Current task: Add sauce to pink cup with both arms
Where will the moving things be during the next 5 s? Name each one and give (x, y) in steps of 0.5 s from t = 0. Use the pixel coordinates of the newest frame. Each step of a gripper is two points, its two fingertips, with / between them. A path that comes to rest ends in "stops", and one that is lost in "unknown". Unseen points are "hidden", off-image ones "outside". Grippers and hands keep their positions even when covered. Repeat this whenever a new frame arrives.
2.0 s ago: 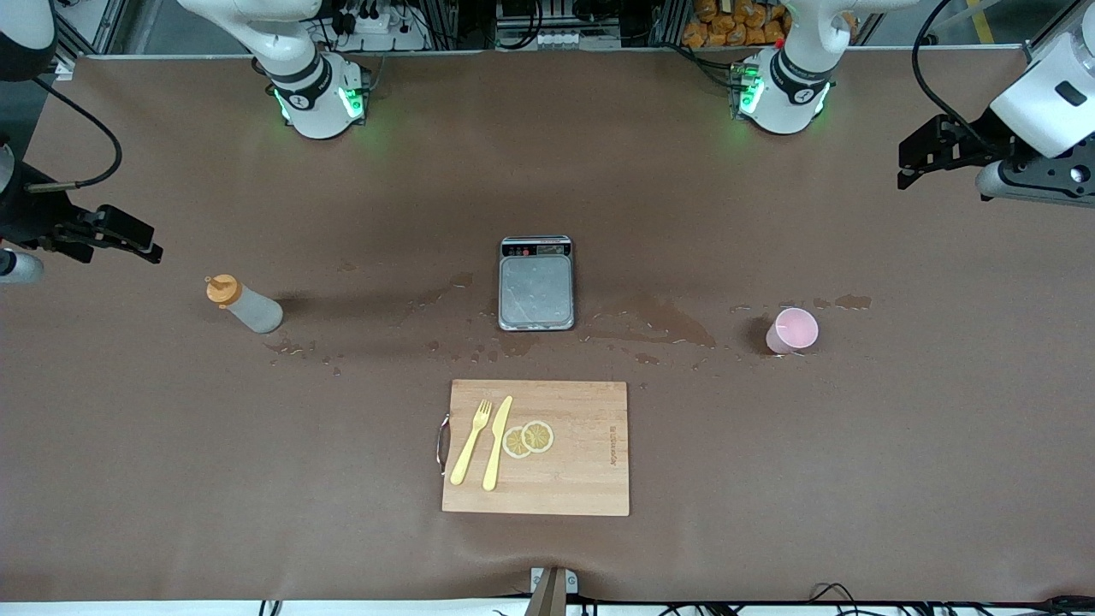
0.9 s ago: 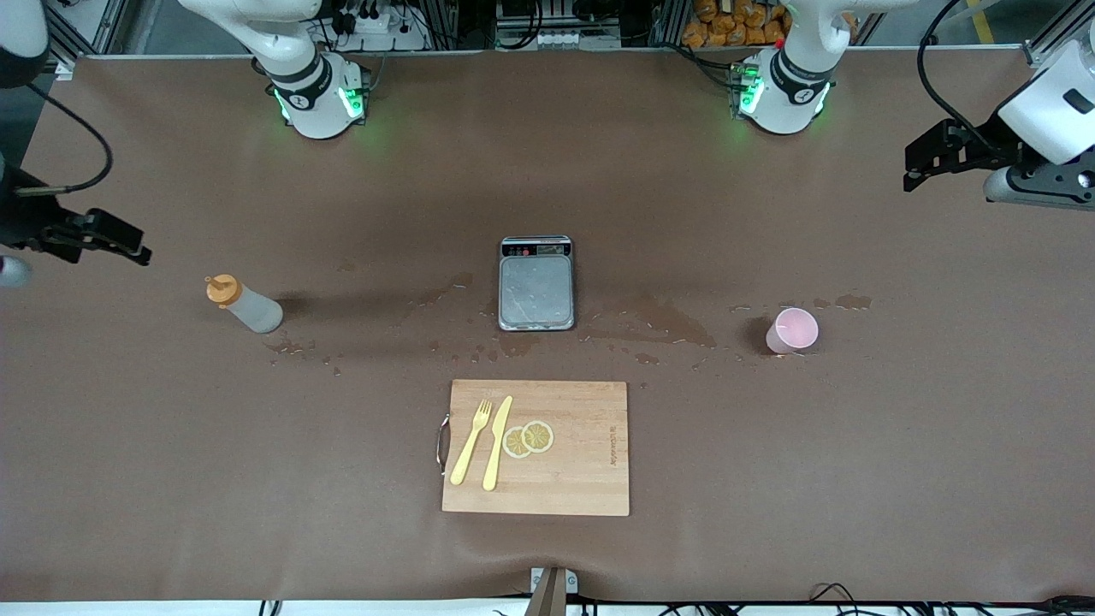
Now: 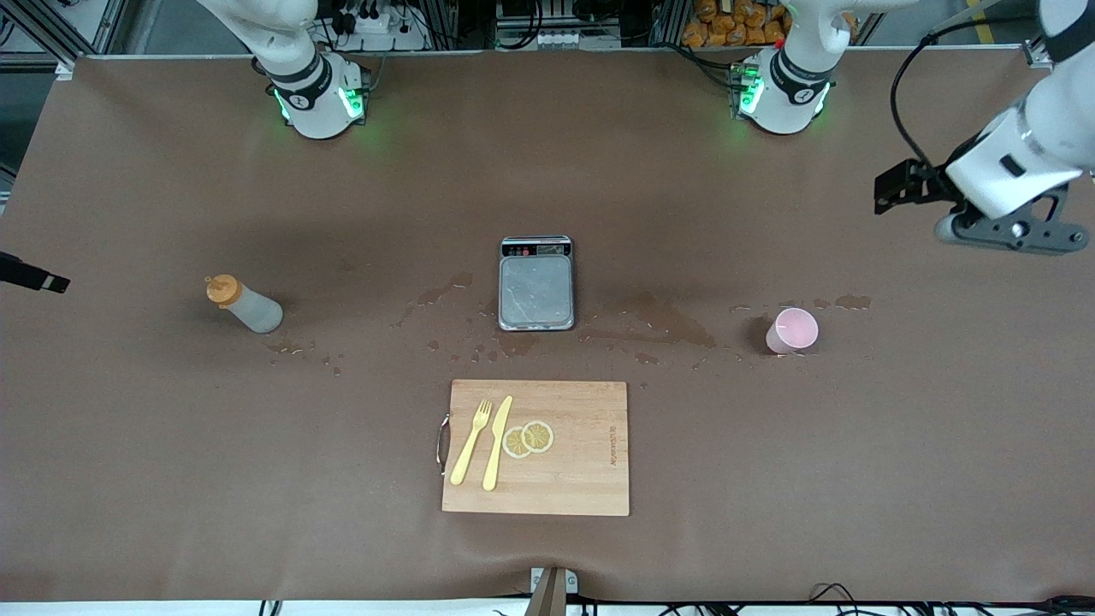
robot's left gripper: (879, 209)/(948, 218) (852, 254)/(913, 261) (836, 281)/(895, 288) (822, 310)/(877, 317) (832, 324)/(887, 329) (813, 351)/(863, 354) (800, 350)/(849, 352) (791, 346)/(838, 348) (796, 342)/(842, 342) (794, 334)/(840, 334) (791, 330)/(829, 329)
robot's right gripper: (20, 268)/(64, 286) (51, 258)/(73, 284) (85, 253)/(94, 294) (133, 264)/(130, 306) (160, 271)/(153, 314) (186, 281)/(177, 324) (202, 285)/(194, 327) (218, 288)/(212, 330) (233, 292)/(229, 334) (248, 294)/(248, 336) (257, 300)/(256, 329)

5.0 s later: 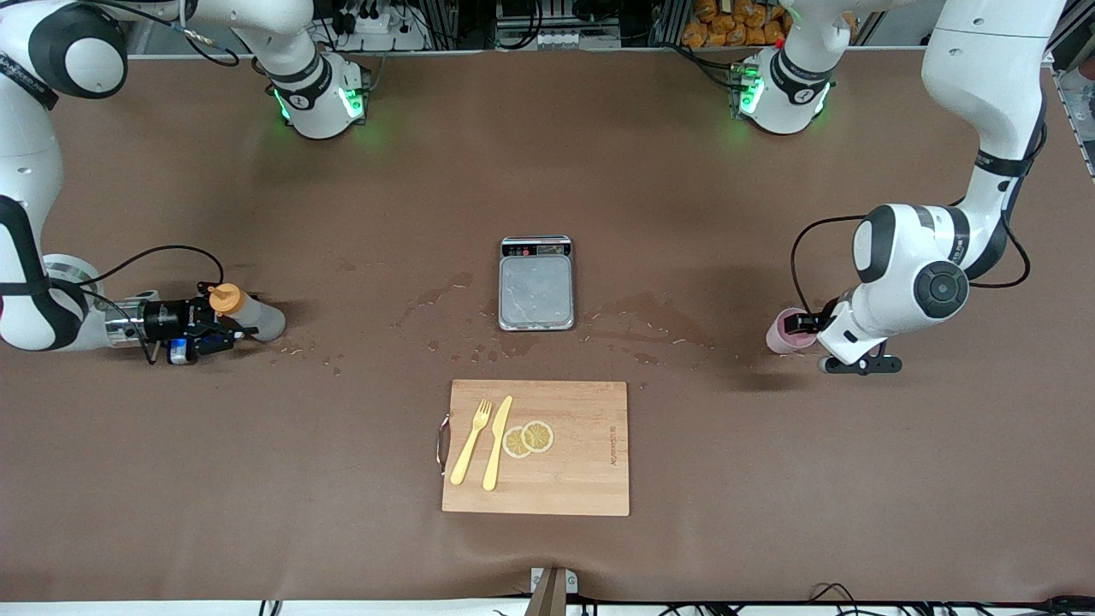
sauce bottle with orange cap: (250, 313) (254, 313) (255, 313) (256, 316) (250, 322) (246, 327) (245, 327) (245, 326) (269, 323) (303, 320) (337, 317)
pink cup: (792, 330) (792, 333) (790, 338) (764, 341) (670, 313) (590, 289) hidden hidden hidden hidden (539, 282)
robot's left gripper: (791, 330)/(830, 329) (803, 332)/(811, 331) (810, 340)/(811, 340) (782, 345)/(784, 345) (690, 315)/(692, 315) (605, 286)/(606, 286) (562, 282)/(564, 282) (555, 281)/(558, 281) (537, 287)/(574, 286) (587, 307)/(642, 305) (742, 312)/(806, 312)
robot's right gripper: (256, 299)/(256, 329) (261, 304)/(261, 324) (262, 303)/(262, 325) (263, 307)/(264, 324) (252, 315)/(253, 333) (251, 319)/(254, 338) (252, 317)/(256, 336) (248, 316)/(253, 336) (245, 314)/(250, 335) (268, 312)/(274, 333) (320, 305)/(324, 325)

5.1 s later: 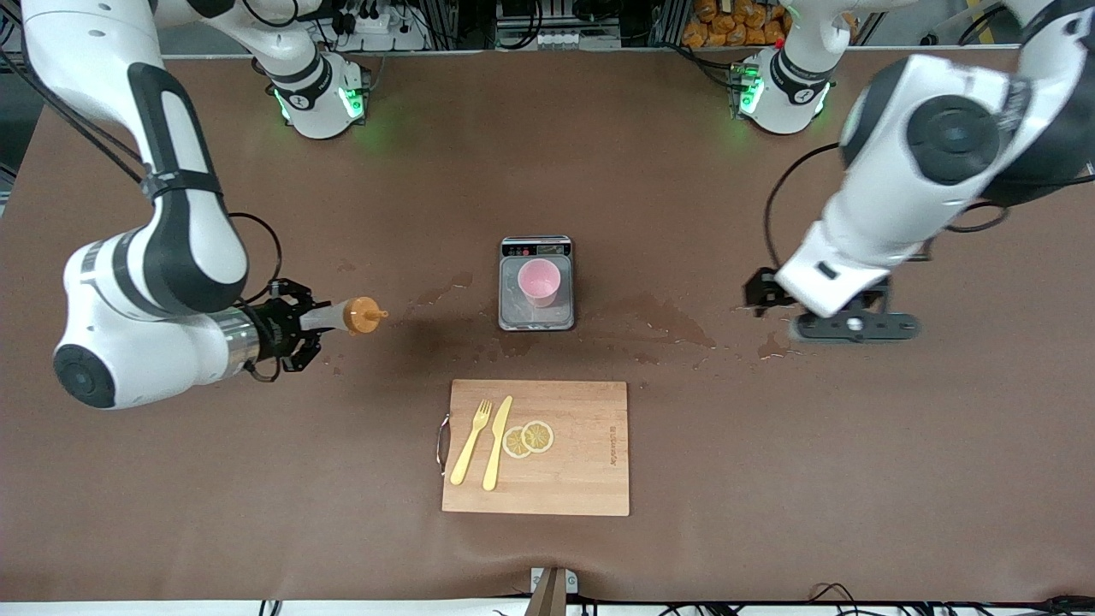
sauce bottle with orange cap: (340, 317) (388, 306) (431, 291) (454, 280) (459, 274) hidden hidden hidden hidden hidden (400, 294)
robot's left gripper: (759, 311)/(824, 311) (883, 246)/(956, 249) (907, 205)/(981, 206) (896, 194)/(972, 197) (905, 196)/(980, 198) stops
robot's right gripper: (326, 304)/(329, 324) (369, 293)/(370, 313) (415, 275)/(413, 295) (426, 260)/(423, 280) (427, 252)/(423, 271) (421, 241)/(418, 260) (415, 249)/(411, 268) (426, 257)/(422, 276) (430, 257)/(427, 276) (418, 264)/(415, 283) (390, 275)/(388, 295)

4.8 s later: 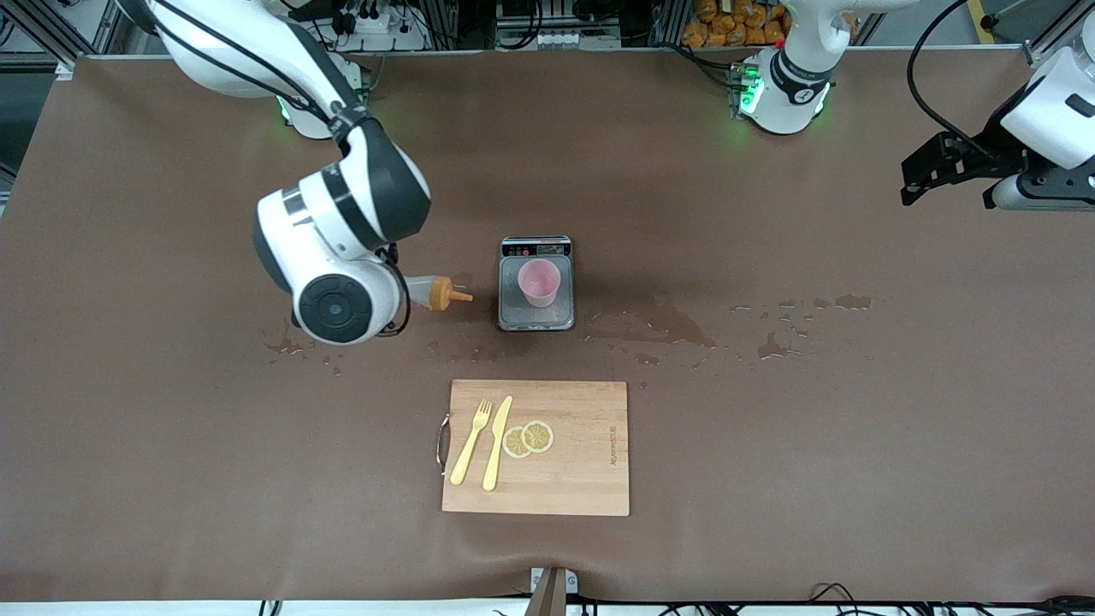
sauce bottle with orange cap: (414, 291) (371, 301) (295, 304) (225, 299) (223, 301) (232, 304) (240, 308) (248, 309) stops
robot's right gripper: (391, 272)/(388, 292) (362, 288)/(363, 309) (291, 291)/(295, 312) (228, 286)/(233, 306) (226, 294)/(229, 311) (237, 294)/(239, 310) (249, 300)/(251, 315) (241, 296)/(247, 334) (186, 296)/(195, 339) (151, 295)/(163, 338) (175, 280)/(196, 329)

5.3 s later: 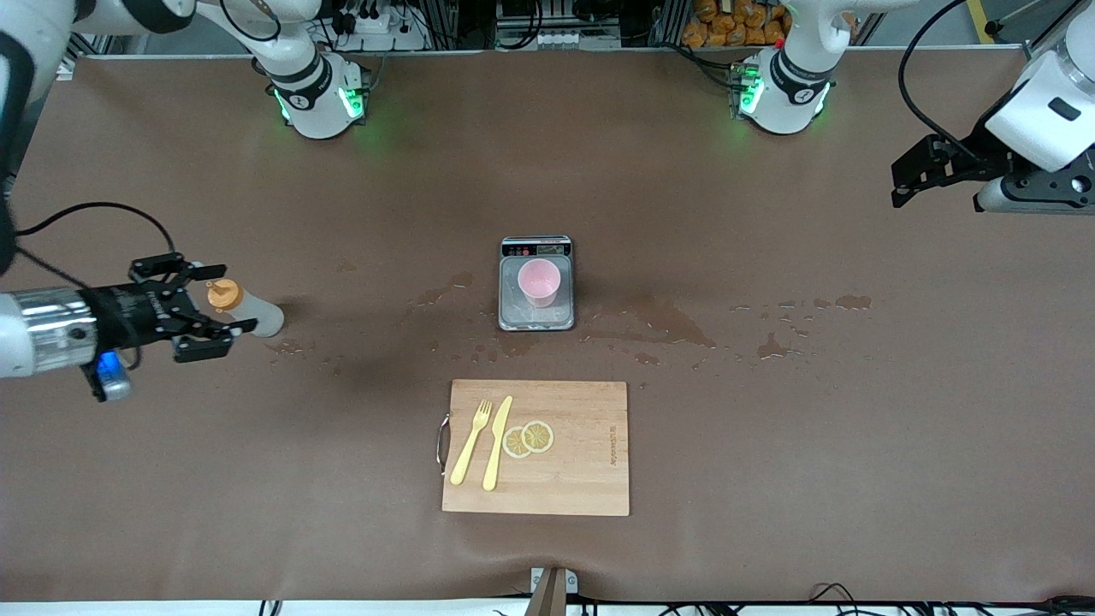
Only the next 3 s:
robot's right gripper: (227, 271)/(256, 321) (224, 276)/(268, 311) (174, 282)/(228, 295) (171, 268)/(224, 274) (147, 274)/(204, 279) (123, 277)/(184, 283) (121, 273)/(183, 278)

